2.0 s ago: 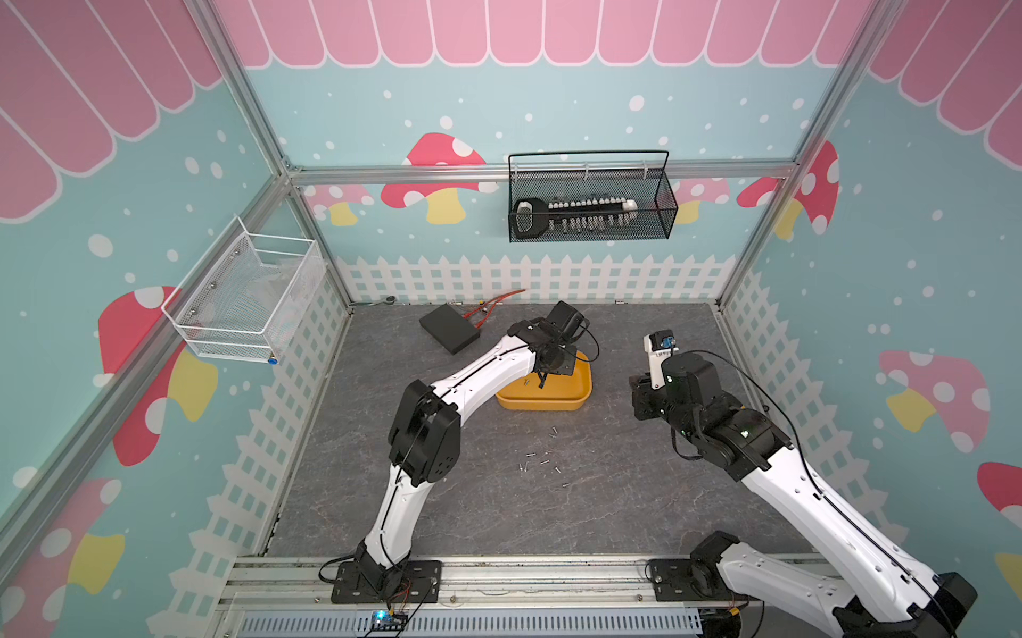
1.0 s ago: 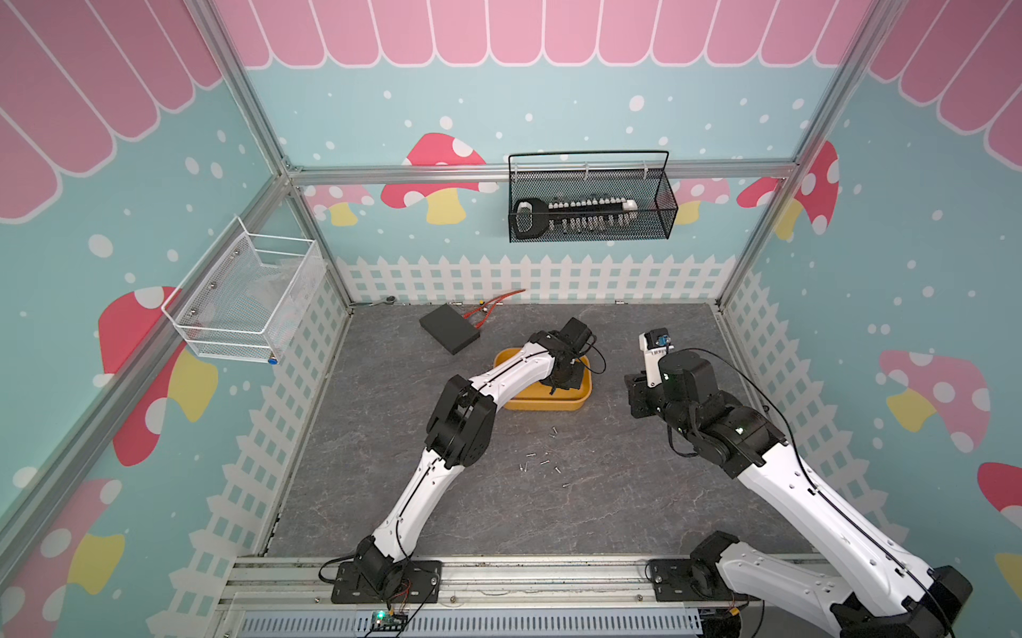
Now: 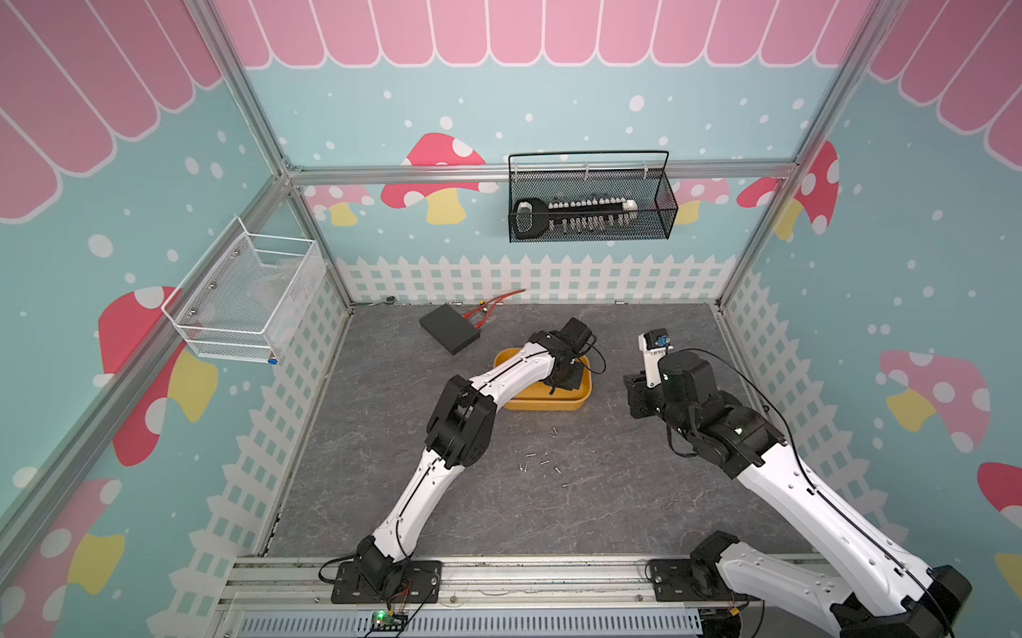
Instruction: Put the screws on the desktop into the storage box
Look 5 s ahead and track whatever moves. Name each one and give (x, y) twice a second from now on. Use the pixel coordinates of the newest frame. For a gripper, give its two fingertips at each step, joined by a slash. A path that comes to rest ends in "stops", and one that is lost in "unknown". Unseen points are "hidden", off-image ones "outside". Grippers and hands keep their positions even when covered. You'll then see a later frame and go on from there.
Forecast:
robot's left gripper: (562, 381)/(569, 382) (556, 342)/(572, 345) (498, 364)/(518, 366) (468, 395)/(490, 394) stops
robot's right gripper: (625, 378)/(641, 375) (621, 382)/(637, 378) (595, 426)/(609, 421) (569, 454)/(582, 448) (560, 471)/(573, 464) (550, 470)/(563, 461) (552, 472)/(564, 463) (553, 473)/(563, 466) (554, 472)/(560, 468) (555, 472)/(558, 469) (554, 445)/(556, 443)

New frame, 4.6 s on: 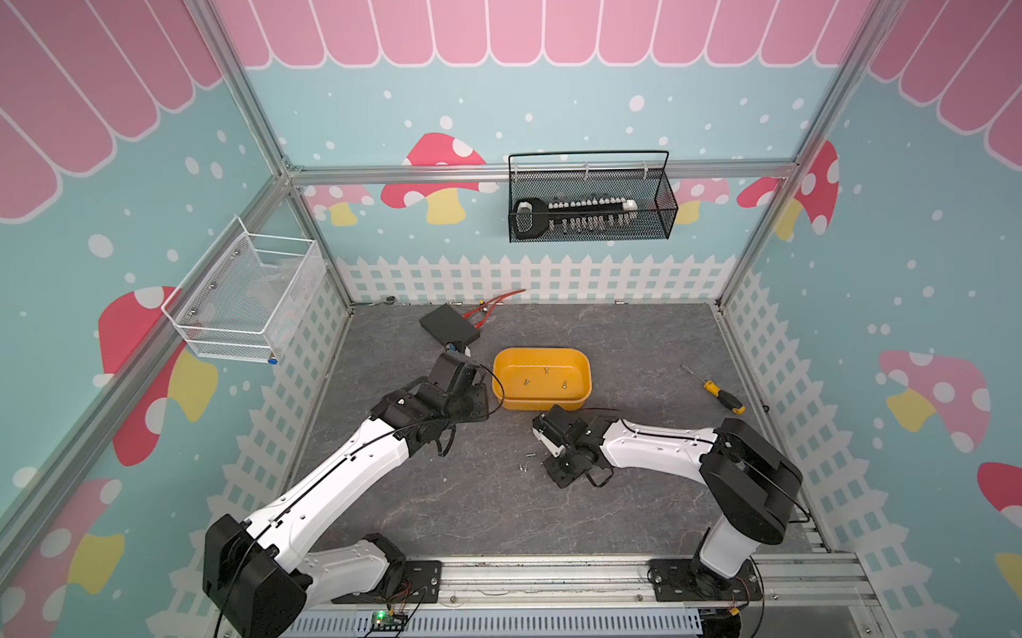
robot's left gripper: (467, 399)/(487, 397) (466, 398)/(486, 396) (452, 388)/(472, 385) (446, 386)/(466, 383) (445, 386)/(465, 383) (446, 388)/(466, 385) (446, 388)/(466, 385) (446, 388)/(467, 385) (450, 391)/(470, 388) (490, 434)/(510, 436) (512, 449)/(530, 454)
robot's right gripper: (557, 472)/(559, 470) (548, 427)/(550, 426) (530, 355)/(532, 353) (523, 356)/(525, 355) (528, 371)/(530, 370) (527, 371)/(529, 370) (527, 374)/(530, 372) (525, 370)/(531, 367) (541, 325)/(549, 321) (594, 378)/(603, 375) (611, 404)/(622, 401)

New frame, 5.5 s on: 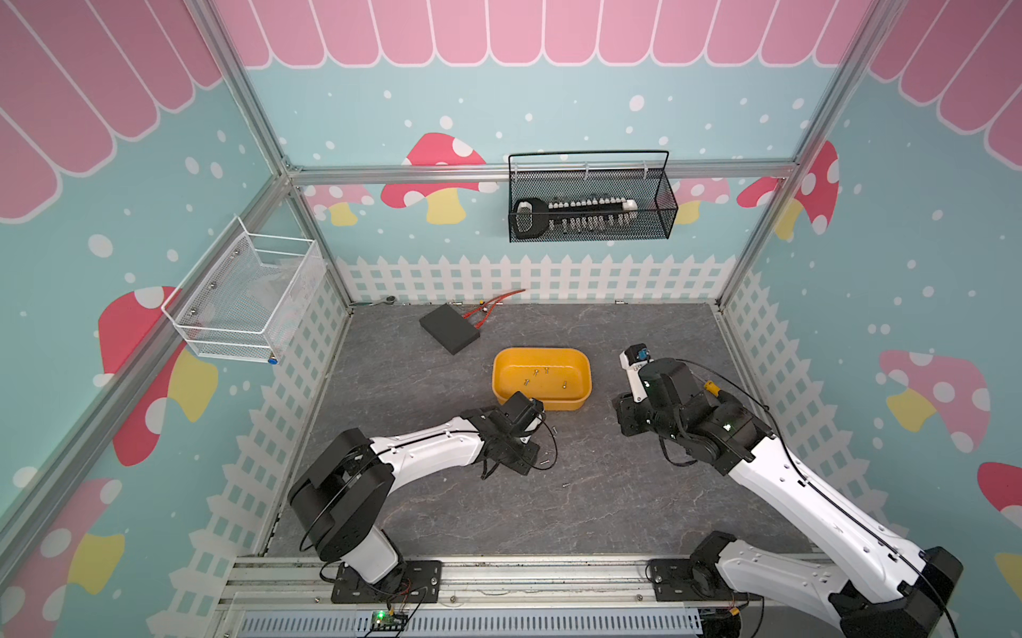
robot's left gripper: (520, 455)/(535, 463) (526, 450)/(539, 459) (524, 446)/(537, 455) (524, 447)/(536, 455) (525, 451)/(537, 459) (526, 453)/(535, 459) (530, 453)/(535, 457) (533, 455)/(535, 456) (533, 453)/(533, 453) (566, 379)/(566, 379) (567, 367)/(567, 367)

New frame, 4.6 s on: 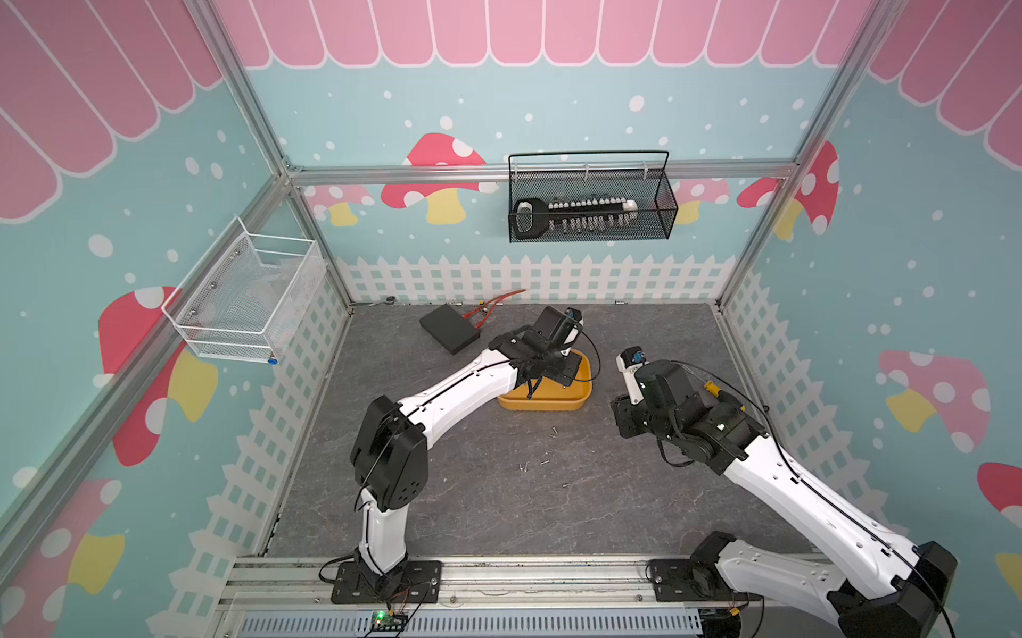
robot's left gripper: (569, 365)/(569, 365) (568, 370)/(568, 370) (565, 381)/(565, 381) (565, 384)/(565, 384) (561, 382)/(568, 385) (555, 343)/(565, 347) (499, 350)/(516, 355) (473, 391)/(492, 394) (475, 397)/(493, 400) stops
robot's right gripper: (612, 404)/(624, 401) (613, 401)/(625, 397) (614, 399)/(626, 396) (614, 398)/(626, 394) (614, 398)/(627, 394) (613, 395)/(626, 391) (599, 429)/(612, 425) (579, 455)/(591, 450) (571, 488)/(585, 479) (569, 498)/(582, 486) (562, 493)/(573, 479)

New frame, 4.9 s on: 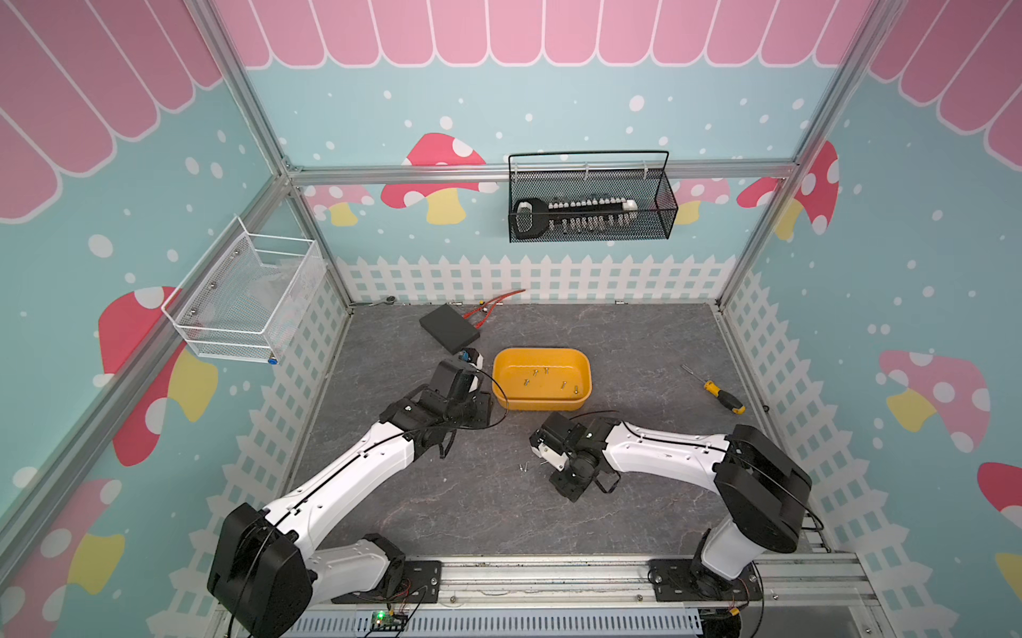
robot's right gripper: (561, 492)/(572, 479) (565, 497)/(574, 482) (566, 497)/(574, 482) (562, 491)/(568, 478) (561, 485)/(564, 479) (562, 474)/(564, 472) (557, 443)/(563, 437) (573, 445)/(585, 439) (579, 460)/(594, 454) (583, 458)/(600, 457) (592, 463)/(610, 465)

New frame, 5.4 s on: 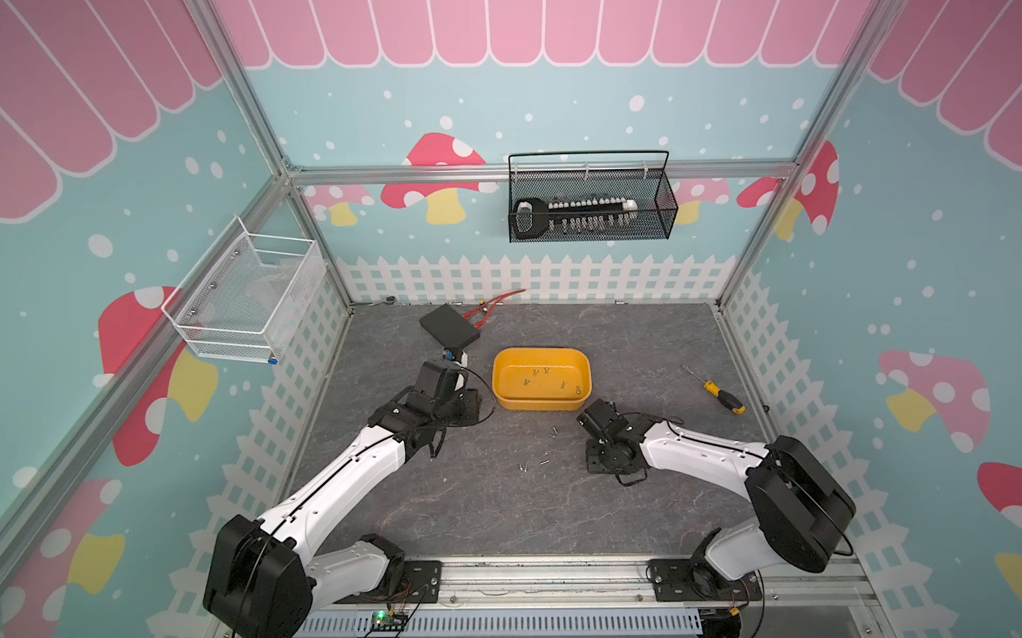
robot's left gripper: (464, 399)/(481, 399) (464, 399)/(481, 400) (464, 399)/(481, 400) (463, 398)/(480, 399) (454, 392)/(470, 392) (454, 393)/(471, 393) (455, 393)/(471, 393) (500, 419)/(515, 423) (534, 458)/(549, 463) (538, 455)/(554, 467) (540, 458)/(553, 470)
robot's right gripper: (592, 462)/(610, 463) (597, 464)/(605, 465) (599, 464)/(599, 465) (582, 412)/(583, 412) (557, 352)/(557, 352) (559, 373)/(559, 373) (556, 376)/(564, 376) (582, 324)/(594, 325) (612, 372)/(624, 373) (625, 377)/(639, 379) (627, 379)/(641, 380)

